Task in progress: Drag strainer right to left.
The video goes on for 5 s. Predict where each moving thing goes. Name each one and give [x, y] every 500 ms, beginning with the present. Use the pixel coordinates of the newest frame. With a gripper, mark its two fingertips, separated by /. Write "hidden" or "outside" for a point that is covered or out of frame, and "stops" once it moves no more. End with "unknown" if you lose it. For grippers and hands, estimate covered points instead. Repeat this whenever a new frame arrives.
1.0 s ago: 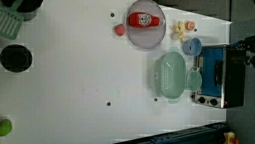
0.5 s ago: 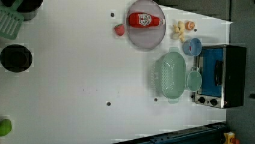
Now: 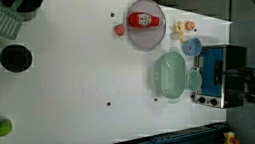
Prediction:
green oval strainer: [171, 75] [171, 75] [170, 75] [169, 76] [163, 77] [155, 78] [146, 78] [132, 79] [118, 78] [106, 77] [100, 76]
black two-finger gripper: [223, 73]/[228, 91] [173, 73]/[178, 89] [163, 73]/[167, 89] [159, 72]/[161, 89] [152, 72]/[154, 89] [144, 72]/[145, 89] [136, 71]/[136, 90] [120, 70]/[119, 90] [104, 70]/[105, 90] [90, 67]/[90, 89] [85, 68]/[86, 89]

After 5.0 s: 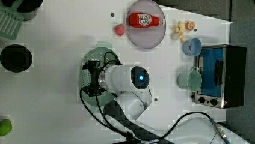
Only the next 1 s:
black two-finger gripper: [84, 67]/[84, 89] [96, 76]/[101, 98] [171, 55]/[177, 78]

